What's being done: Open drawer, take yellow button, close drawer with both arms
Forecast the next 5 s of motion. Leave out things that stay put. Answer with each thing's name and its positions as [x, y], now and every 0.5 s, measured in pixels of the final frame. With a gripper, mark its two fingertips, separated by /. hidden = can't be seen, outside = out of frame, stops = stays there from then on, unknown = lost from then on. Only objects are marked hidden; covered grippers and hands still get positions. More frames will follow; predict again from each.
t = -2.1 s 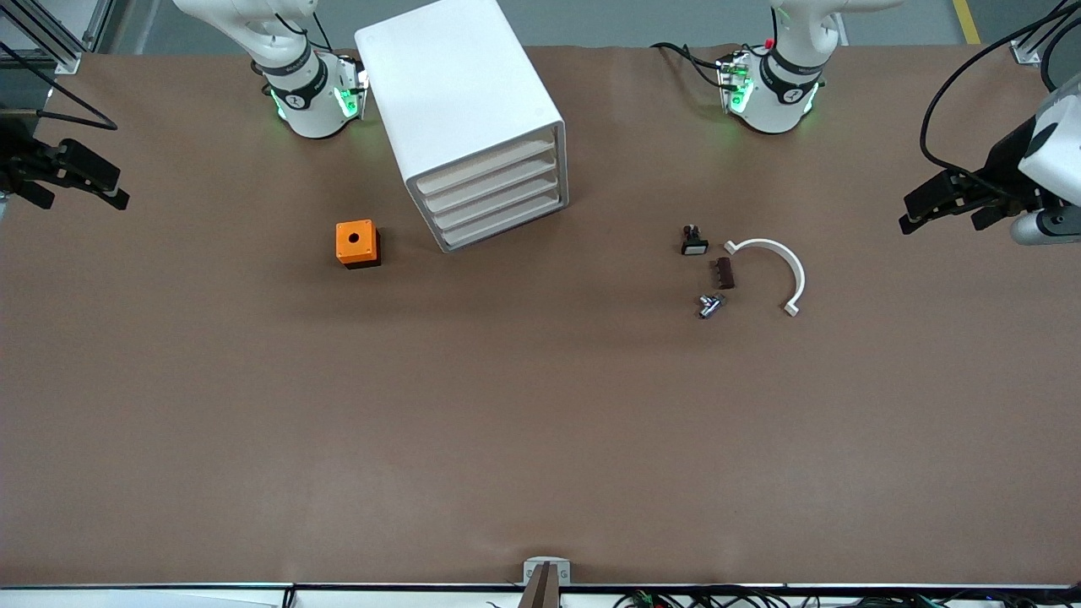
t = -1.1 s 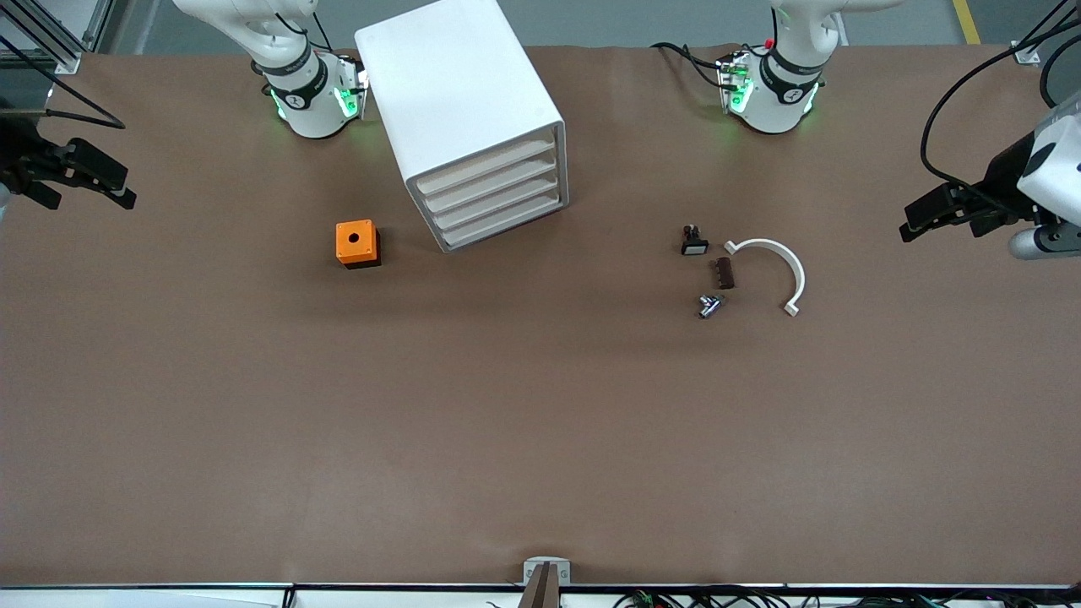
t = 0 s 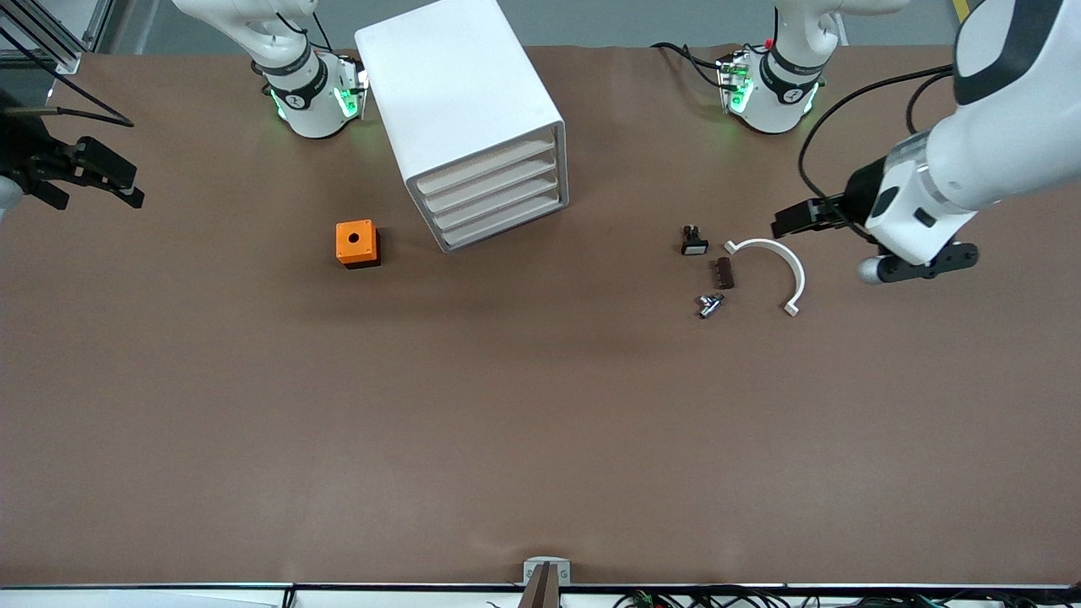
robot's left gripper: [773, 232]/[830, 222] [648, 226]/[693, 192] [580, 237]/[607, 184] [552, 220]/[561, 168] [554, 195]/[556, 154] [553, 193]/[553, 172] [540, 178]/[539, 159] [531, 162]/[530, 143] [527, 147]/[526, 135] stops
robot's right gripper: [69, 203]/[139, 202] [69, 203]/[139, 202] [65, 203]/[135, 201] [91, 228]/[157, 226] [128, 272]/[187, 273] [126, 273]/[184, 275] [136, 268]/[193, 280] [159, 264]/[213, 281] [178, 259]/[229, 282] [264, 240]/[311, 271] [358, 217]/[401, 252]

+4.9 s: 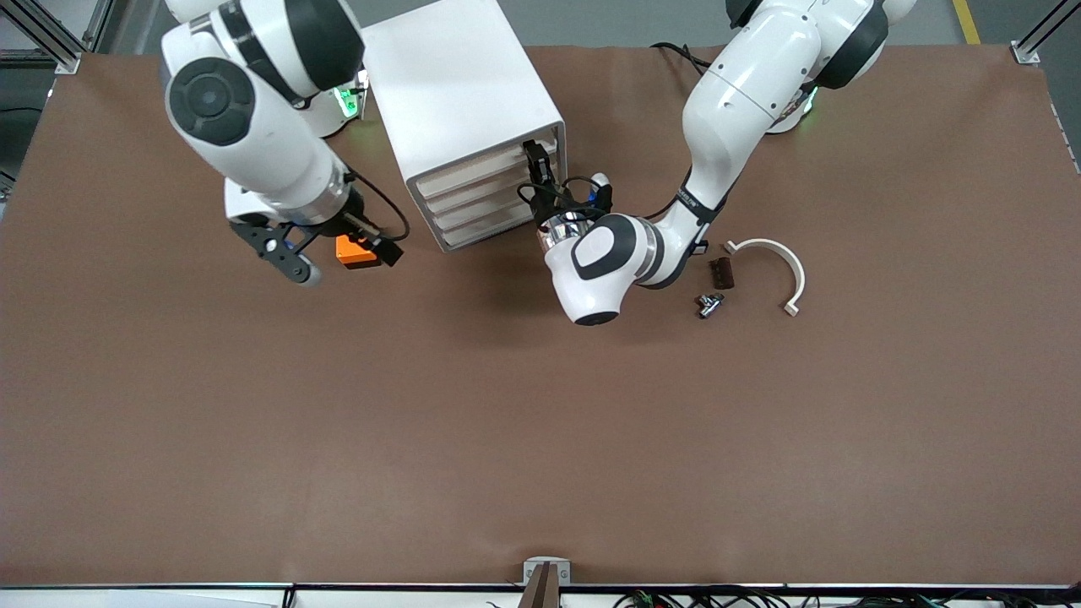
white cabinet drawer: [468, 122] [485, 155] [497, 182] [502, 193] stops
yellow button with black and blue body: hidden [520, 157] [535, 181] [539, 193] [539, 194] [529, 198] [456, 227] [384, 255] [327, 297] [276, 344] [225, 390]
robot's left gripper: [527, 141]/[526, 138] [544, 169]/[544, 166] [562, 197]/[562, 194] [572, 209]/[572, 204] [569, 229]/[576, 201] [575, 257]/[598, 216] [600, 296]/[631, 255] [611, 335]/[647, 299] [571, 329]/[614, 300] [539, 302]/[584, 278] [511, 276]/[558, 257]
robot's right gripper: [348, 221]/[391, 256] [409, 195]/[451, 230] [457, 178]/[498, 212] [497, 181]/[533, 215] [513, 177]/[547, 211] [530, 178]/[556, 205] [544, 186]/[556, 198] [432, 217]/[448, 229] [246, 293]/[264, 301] [222, 351]/[239, 354] [215, 381]/[232, 382]

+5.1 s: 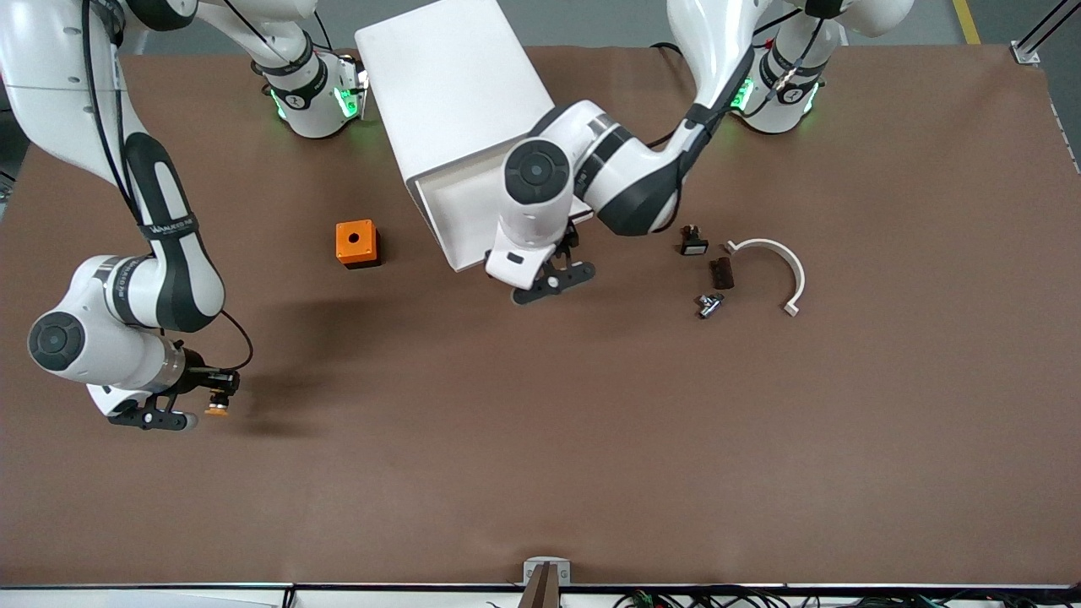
white cabinet drawer: [502, 193] [482, 150] [470, 127] stops
yellow button with black and blue body: [218, 397] [232, 393] stops
robot's left gripper: [506, 270]/[553, 252] [477, 233]/[525, 220] [463, 214]/[510, 201] [460, 203]/[504, 185] [458, 196]/[499, 173] [459, 196]/[499, 172] [468, 214]/[509, 187] [548, 241]/[595, 213] [688, 237]/[743, 214] [806, 239]/[865, 220] [890, 231]/[950, 217]
robot's right gripper: [216, 382]/[232, 384] [231, 381]/[248, 382] [209, 381]/[253, 382] [151, 346]/[204, 347] [119, 293]/[179, 294] [103, 279]/[165, 280] [99, 281]/[162, 282] [82, 266]/[148, 266] [74, 255]/[141, 255] [63, 238]/[132, 239] [61, 223]/[130, 222]

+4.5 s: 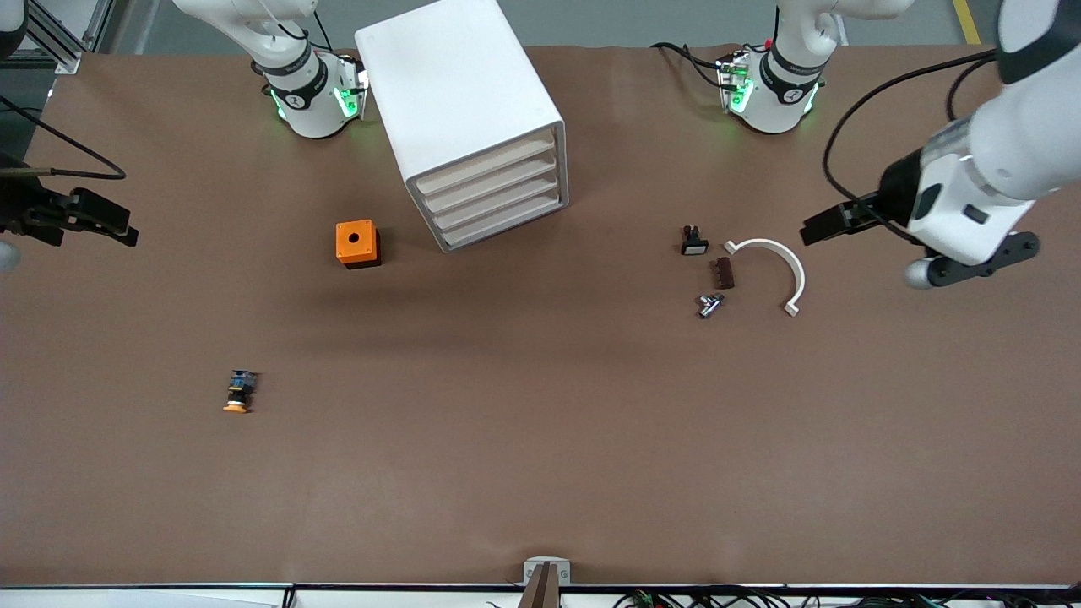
robot's left gripper: [806, 239]/[865, 220] [890, 231]/[950, 217] [904, 246]/[962, 232] [902, 263]/[959, 250] [912, 278]/[970, 266] [913, 258]/[973, 247] [917, 251]/[977, 241] [910, 246]/[974, 239] [915, 245]/[984, 238] stops
robot's right gripper: [63, 238]/[132, 239] [61, 223]/[130, 222] [66, 220]/[135, 219] [52, 216]/[123, 215] stops

